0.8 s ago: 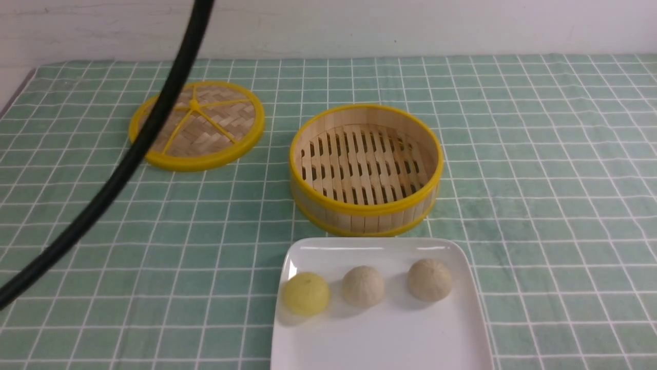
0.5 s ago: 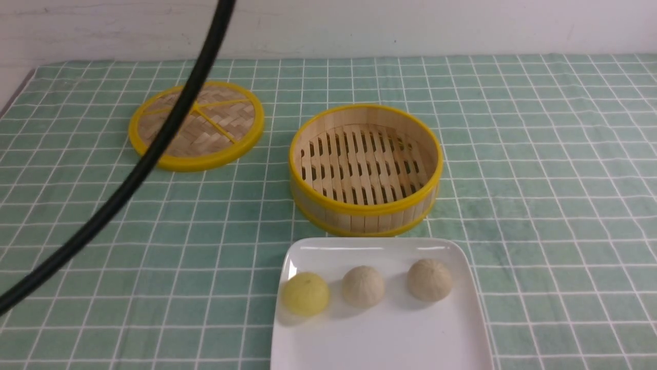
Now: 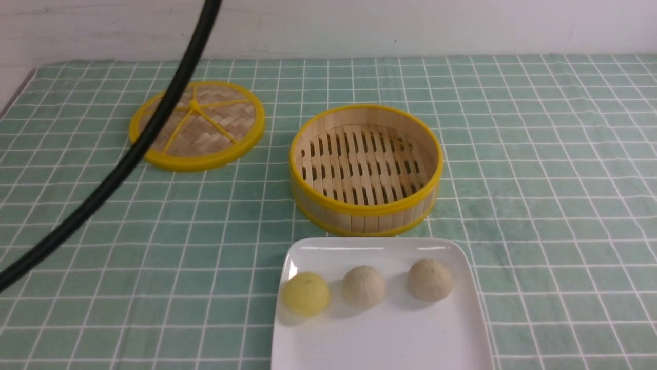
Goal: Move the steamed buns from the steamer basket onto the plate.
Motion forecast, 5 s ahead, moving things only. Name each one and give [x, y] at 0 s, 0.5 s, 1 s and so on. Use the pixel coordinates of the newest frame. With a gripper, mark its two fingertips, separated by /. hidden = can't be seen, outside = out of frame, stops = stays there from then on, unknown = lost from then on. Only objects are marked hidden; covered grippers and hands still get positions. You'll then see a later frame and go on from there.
robot's left gripper: outside [101, 25]/[135, 33] outside outside outside outside outside stops

